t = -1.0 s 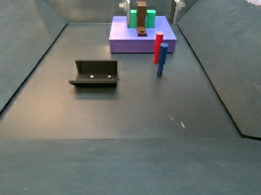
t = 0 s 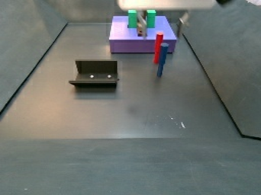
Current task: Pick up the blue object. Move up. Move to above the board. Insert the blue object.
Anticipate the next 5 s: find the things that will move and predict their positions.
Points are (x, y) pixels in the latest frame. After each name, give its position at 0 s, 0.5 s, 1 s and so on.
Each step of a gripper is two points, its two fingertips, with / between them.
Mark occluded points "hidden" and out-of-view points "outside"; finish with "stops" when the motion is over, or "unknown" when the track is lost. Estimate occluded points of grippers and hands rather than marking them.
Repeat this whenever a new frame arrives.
blue cylindrical peg: (162, 60) (162, 60) (162, 60) (162, 60) (166, 57) (165, 57) (164, 55) (167, 39) (172, 11) hidden hidden
gripper: (145, 38)/(177, 38) (148, 43)/(179, 43) (149, 49)/(178, 49) (150, 54)/(179, 54) (158, 52)/(171, 52) (157, 53)/(170, 53) (157, 51)/(170, 51) (159, 35)/(173, 35) outside outside outside

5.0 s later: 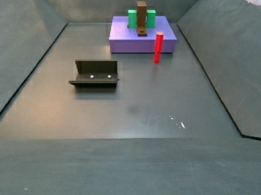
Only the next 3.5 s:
gripper: outside outside outside outside outside outside (135, 2)/(144, 1) (133, 6)/(142, 6)

